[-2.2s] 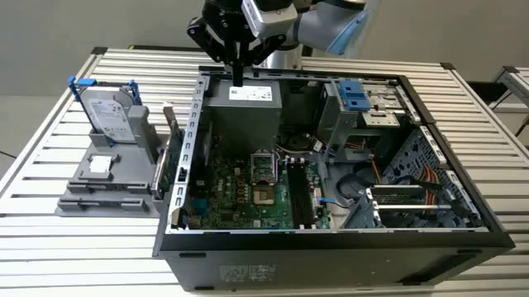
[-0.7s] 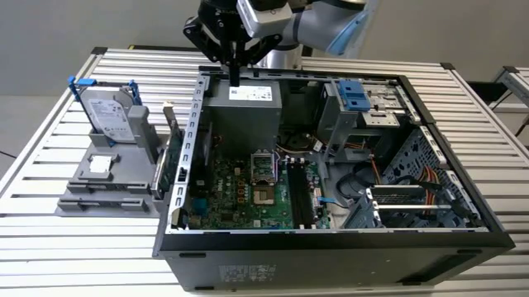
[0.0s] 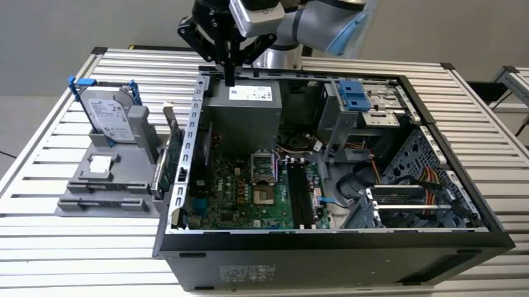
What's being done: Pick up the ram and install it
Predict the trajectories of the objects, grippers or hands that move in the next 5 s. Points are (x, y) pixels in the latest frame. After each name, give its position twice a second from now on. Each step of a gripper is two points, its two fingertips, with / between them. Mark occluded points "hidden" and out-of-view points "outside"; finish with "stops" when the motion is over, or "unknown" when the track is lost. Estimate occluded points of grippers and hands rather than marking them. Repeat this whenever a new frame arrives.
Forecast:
gripper: (232, 83)/(232, 83) (227, 83)/(227, 83) (224, 83)/(224, 83) (220, 83)/(220, 83) (216, 82)/(216, 82) (211, 82)/(211, 82) (205, 82)/(205, 82) (200, 82)/(200, 82) (194, 82)/(194, 82) (189, 82)/(189, 82) (183, 82)/(183, 82)

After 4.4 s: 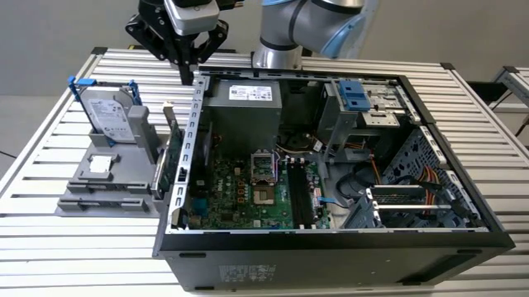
gripper: (190, 82)/(190, 82) (184, 82)/(184, 82) (179, 81)/(179, 81) (173, 81)/(173, 81) (166, 81)/(166, 81) (160, 81)/(160, 81) (155, 81)/(155, 81) (148, 80)/(148, 80) (143, 80)/(143, 80) (136, 80)/(136, 80) (130, 80)/(130, 80)

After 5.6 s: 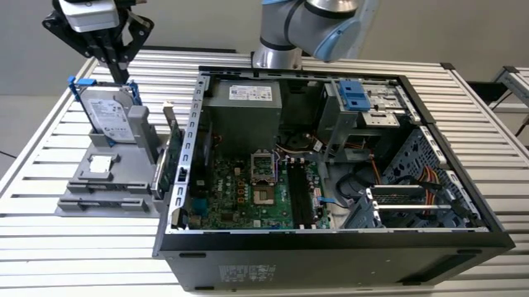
gripper: (124, 80)/(124, 80) (118, 80)/(118, 80) (112, 79)/(112, 79) (107, 79)/(107, 79) (102, 79)/(102, 79) (97, 79)/(97, 79) (93, 79)/(93, 79) (90, 79)/(90, 79) stops

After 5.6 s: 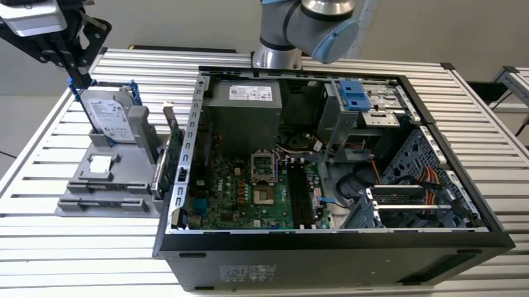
gripper: (86, 84)/(86, 84) (84, 87)/(84, 87) (81, 91)/(81, 91) (78, 95)/(78, 95) (75, 99)/(75, 99) (72, 103)/(72, 103) (69, 106)/(69, 106) (66, 109)/(66, 109) (64, 113)/(64, 113) (62, 116)/(62, 116) (61, 117)/(61, 117)

